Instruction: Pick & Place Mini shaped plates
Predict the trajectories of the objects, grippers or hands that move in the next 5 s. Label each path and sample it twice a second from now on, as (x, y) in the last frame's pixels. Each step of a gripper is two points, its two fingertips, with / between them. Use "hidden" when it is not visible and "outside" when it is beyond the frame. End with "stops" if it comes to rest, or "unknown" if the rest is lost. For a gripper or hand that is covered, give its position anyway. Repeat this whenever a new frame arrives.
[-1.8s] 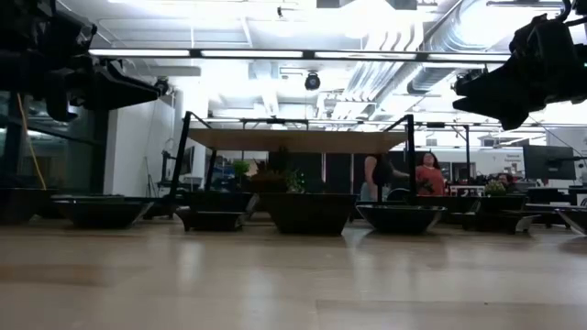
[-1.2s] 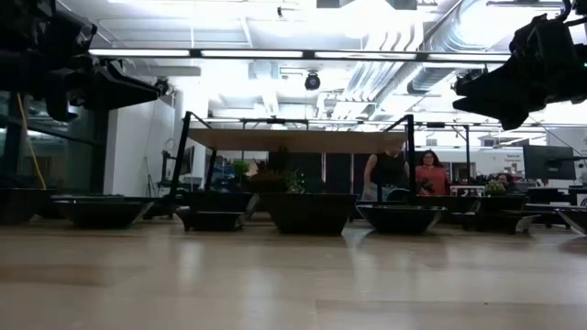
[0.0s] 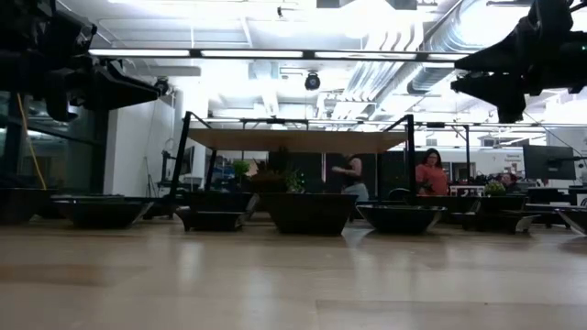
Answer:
robot's right gripper: (454, 65)/(450, 84) (453, 59)/(457, 73) (457, 45)/(462, 50) (489, 81)/(493, 81) (484, 118)/(487, 121) (473, 146)/(479, 149) (497, 182)/(507, 182) (483, 183)/(489, 185) (482, 184)/(494, 184) (492, 172)/(501, 174) (483, 158)/(485, 157)

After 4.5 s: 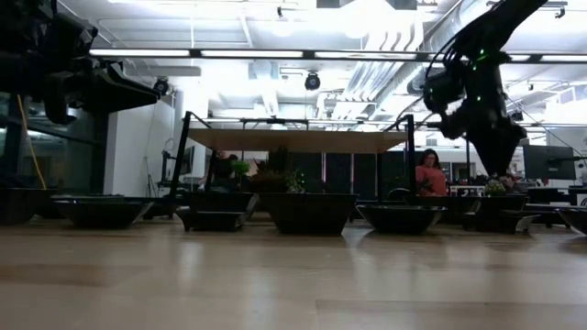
small black square dish: (503, 206) (503, 206) (503, 206) (503, 206) (503, 206) (503, 206) (503, 206) (503, 206) (506, 205) (515, 187) (477, 124)
robot's right gripper: (494, 174)/(503, 176) (483, 159)/(486, 158) (485, 172)/(489, 167) (492, 196)/(496, 187) (476, 199)/(481, 190) (492, 210)/(496, 200) (487, 208)/(490, 199) (492, 204)/(493, 201) (501, 201)/(501, 201) (512, 184)/(512, 184) (469, 112)/(469, 112)

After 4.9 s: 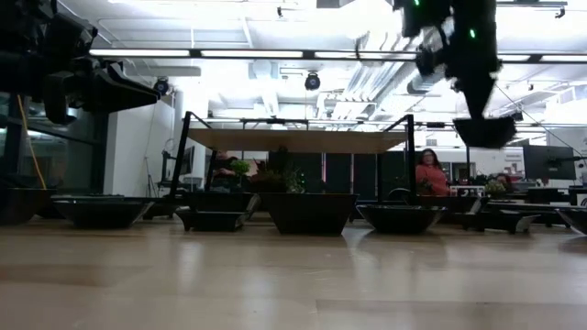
small black square dish: (485, 132) (427, 72) (403, 91) (379, 110) (366, 123) (368, 124) stops
robot's right gripper: (478, 122)/(478, 122) (421, 61)/(421, 61) (384, 75)/(384, 75) (367, 111)/(367, 111) (368, 117)/(368, 117) (370, 118)/(370, 118) (369, 118)/(369, 118) (370, 119)/(370, 119) (373, 119)/(373, 119) stops

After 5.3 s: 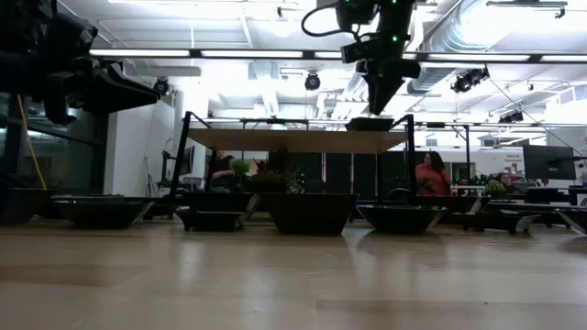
robot's right gripper: (376, 115)/(372, 113) (393, 104)/(390, 103) (439, 109)/(437, 113) (477, 141)/(474, 146) (479, 163)/(467, 166) (450, 168)/(446, 171) (431, 186)/(435, 189) (424, 191)/(431, 194) (426, 193)/(434, 196) (423, 204)/(434, 207) (417, 203)/(426, 205)

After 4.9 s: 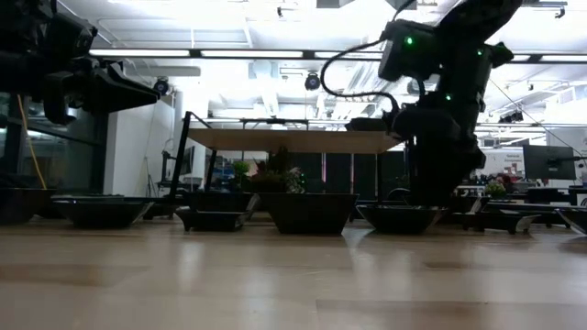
small black square dish: (444, 210) (444, 210) (445, 210) (444, 202) (428, 166) (412, 139) (395, 118) (377, 96) (369, 100) (366, 107) (367, 107)
robot's right gripper: (421, 208)/(430, 210) (431, 207)/(437, 209) (437, 208)/(439, 209) (438, 200)/(438, 200) (427, 153)/(427, 153) (398, 107)/(398, 107) (373, 49)/(373, 49) (373, 65)/(373, 65) (375, 101)/(375, 101) stops

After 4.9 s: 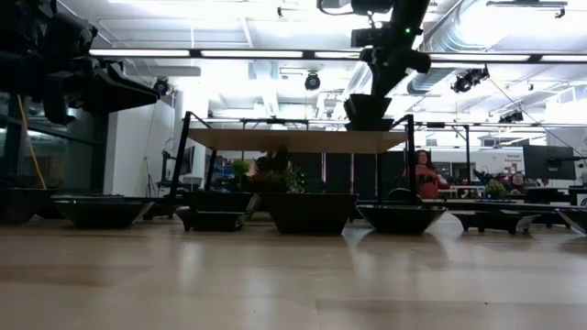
small black square dish: (367, 107) (368, 108) (369, 110) (369, 112) (369, 113) (370, 114) (368, 114) (370, 121) stops

